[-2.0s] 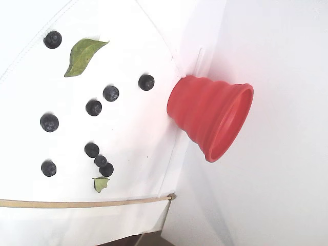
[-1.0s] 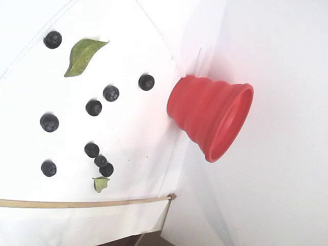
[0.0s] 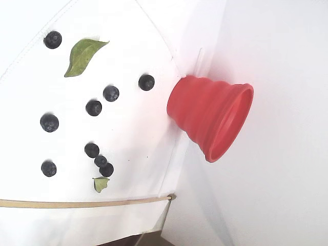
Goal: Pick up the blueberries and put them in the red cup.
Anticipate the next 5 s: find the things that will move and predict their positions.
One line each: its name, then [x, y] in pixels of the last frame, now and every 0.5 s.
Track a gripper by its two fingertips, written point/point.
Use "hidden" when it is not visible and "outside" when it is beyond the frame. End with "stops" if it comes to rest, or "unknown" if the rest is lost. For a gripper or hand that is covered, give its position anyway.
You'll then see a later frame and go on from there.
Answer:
black gripper with pink fingertips: outside outside outside outside outside outside [150, 238]/[178, 236] [116, 222]/[147, 219] [95, 210]/[126, 208] [73, 199]/[105, 197] [56, 184]/[89, 183]

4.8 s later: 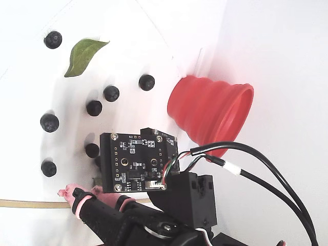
large blueberry: [50, 123] [50, 123] [50, 123] [50, 123] [50, 123] [50, 123] [51, 122] [61, 122] hidden hidden hidden
black gripper with pink fingertips: [62, 193]/[94, 192] [49, 173]/[83, 174] [40, 157]/[74, 159] [35, 145]/[69, 147] [30, 133]/[64, 136] [28, 125]/[60, 129] [30, 123]/[60, 126] [40, 122]/[70, 124] [66, 119]/[98, 121] [91, 119]/[122, 120] [123, 121]/[151, 124]

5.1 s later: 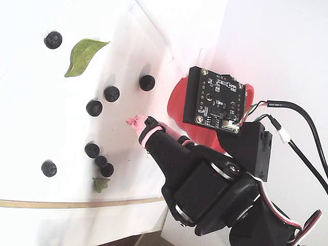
black gripper with pink fingertips: [130, 121]/[157, 125] [160, 125]/[184, 131] [192, 123]/[212, 131] [219, 127]/[236, 137] [224, 127]/[239, 140] [230, 126]/[242, 143] [235, 126]/[244, 146] [233, 117]/[241, 138] [231, 108]/[238, 130] [228, 100]/[234, 123] [220, 97]/[224, 121]

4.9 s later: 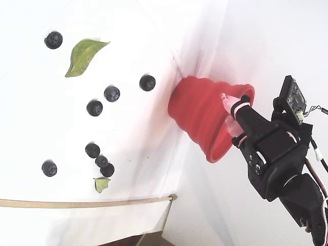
red cup: [211, 114] [211, 114] [211, 114] [211, 114] [212, 110] [213, 108] [214, 107] [214, 108] [213, 110] [212, 113] [212, 114]
black gripper with pink fingertips: [223, 97]/[228, 120] [207, 96]/[210, 121] [181, 94]/[184, 120] [162, 92]/[167, 118] [158, 79]/[163, 107] [160, 71]/[163, 98] [159, 69]/[163, 96] [160, 69]/[164, 96] [163, 71]/[168, 98] [167, 73]/[171, 100] [156, 77]/[160, 103]

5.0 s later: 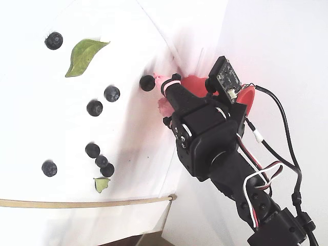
dark blueberry: [147, 83] [147, 83] [147, 83] [147, 84] [147, 86] [147, 85] [152, 82] [169, 79] [190, 80] [217, 87] [231, 99]
black gripper with pink fingertips: [156, 77]/[160, 103] [153, 75]/[157, 102] [151, 70]/[154, 98] [147, 68]/[151, 96] [143, 70]/[148, 97] [142, 70]/[147, 96] [147, 67]/[153, 93] [164, 63]/[170, 90] [185, 63]/[191, 91] [212, 70]/[218, 97] [226, 84]/[231, 109]

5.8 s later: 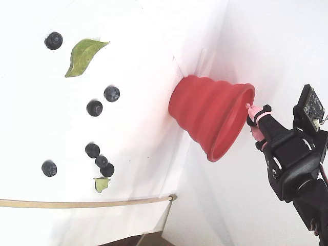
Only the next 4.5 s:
dark blueberry: [253, 120] [261, 131] [256, 134] [252, 131] hidden hidden hidden hidden hidden hidden
black gripper with pink fingertips: [249, 107]/[253, 129] [256, 118]/[260, 140] [252, 122]/[257, 143] [251, 118]/[256, 141] [245, 111]/[251, 134] [237, 105]/[243, 129] [218, 101]/[223, 127] [199, 98]/[203, 126] [177, 97]/[184, 127] [152, 100]/[161, 130]

